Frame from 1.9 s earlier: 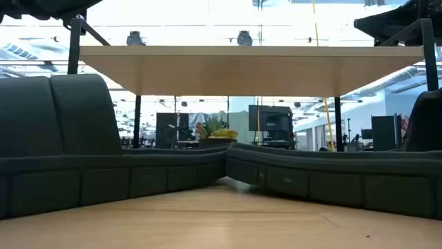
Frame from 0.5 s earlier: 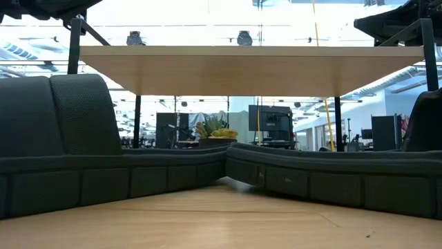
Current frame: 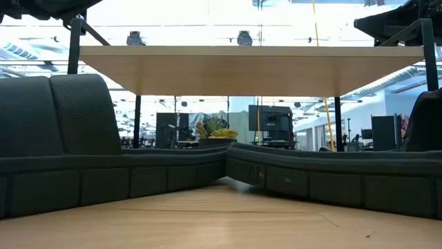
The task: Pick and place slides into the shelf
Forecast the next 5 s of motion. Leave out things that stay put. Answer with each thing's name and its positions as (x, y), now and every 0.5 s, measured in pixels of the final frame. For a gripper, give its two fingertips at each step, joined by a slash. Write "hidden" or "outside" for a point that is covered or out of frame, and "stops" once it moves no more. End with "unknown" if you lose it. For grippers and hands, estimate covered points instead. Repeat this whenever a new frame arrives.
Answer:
robot's right gripper: (351, 19)/(351, 19) (351, 19)/(351, 19) (351, 19)/(351, 19) (351, 19)/(351, 19) (345, 9)/(345, 9) (364, 14)/(361, 22) (438, 20)/(431, 36) outside outside outside outside

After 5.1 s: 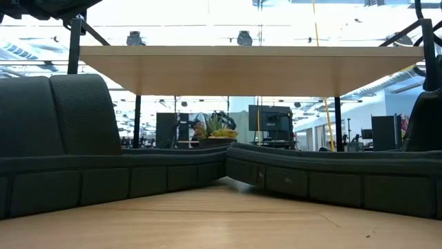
black slide sandal: hidden hidden hidden hidden hidden (426, 14) (402, 3) (362, 5) (334, 10) (333, 14) (338, 19)

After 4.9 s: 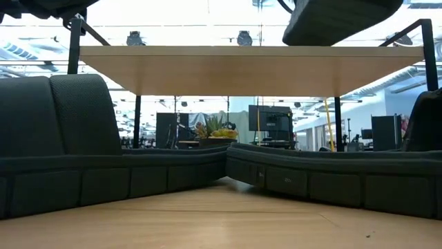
black slide sandal: (338, 18) (338, 22) (339, 24) (347, 24) (346, 26) (339, 32) (334, 36) stops
wooden shelf with black metal frame: (247, 90) (247, 90) (247, 90) (249, 89) (247, 89) (241, 92) (238, 93) stops
robot's left gripper: outside outside outside outside outside outside outside outside outside (98, 6)/(98, 6) (98, 6)/(98, 5)
robot's right gripper: outside (330, 0)/(330, 1) (323, 3)/(323, 3) (335, 31)/(335, 32) (329, 46)/(322, 60) (324, 36)/(314, 60) (320, 23)/(308, 48) (293, 26)/(291, 29) (308, 69)/(308, 69) (310, 75)/(310, 75) (319, 84)/(319, 84)

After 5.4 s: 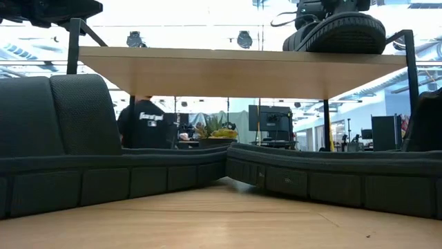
robot's left gripper: (98, 6)/(98, 5) (98, 5)/(98, 5) (98, 5)/(98, 5) (99, 5)/(98, 5) (99, 6)/(98, 6) (100, 12)/(100, 11) (110, 7)/(110, 7) (76, 59)/(76, 59) (33, 86)/(32, 78) (2, 118)/outside outside
robot's right gripper: (321, 81)/(321, 81) (308, 69)/(308, 69) (332, 10)/(332, 10) (333, 3)/(333, 3) (339, 16)/(339, 16) (343, 16)/(343, 16) (356, 5)/(356, 5) (358, 6)/(358, 6) (356, 11)/(356, 11) (355, 13)/(355, 13) (353, 18)/(353, 18)

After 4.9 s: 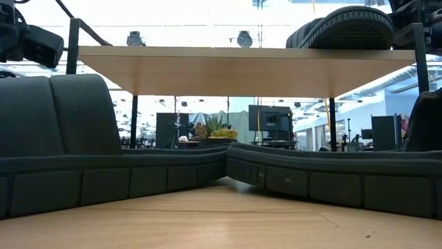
black slide sandal: hidden hidden hidden hidden (8, 65) hidden hidden hidden (176, 10) (186, 18) (191, 20)
robot's left gripper: outside outside outside outside outside outside outside outside outside (185, 10)/(185, 10) (186, 4)/(186, 3)

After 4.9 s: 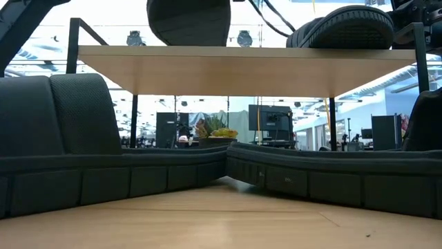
black slide sandal: (189, 19) (196, 22) (190, 25) (193, 26) (202, 33) (204, 36) (204, 34) (206, 31) (207, 29) (205, 31) (202, 35)
robot's left gripper: outside (191, 16)/(191, 16) (193, 41)/(193, 39) (201, 60)/(194, 44) (205, 59)/(189, 24) (207, 56)/(193, 27) (206, 59)/(194, 36) (202, 49)/(191, 30) (206, 33)/(197, 11) (203, 62)/(195, 46) (204, 63)/(193, 45)

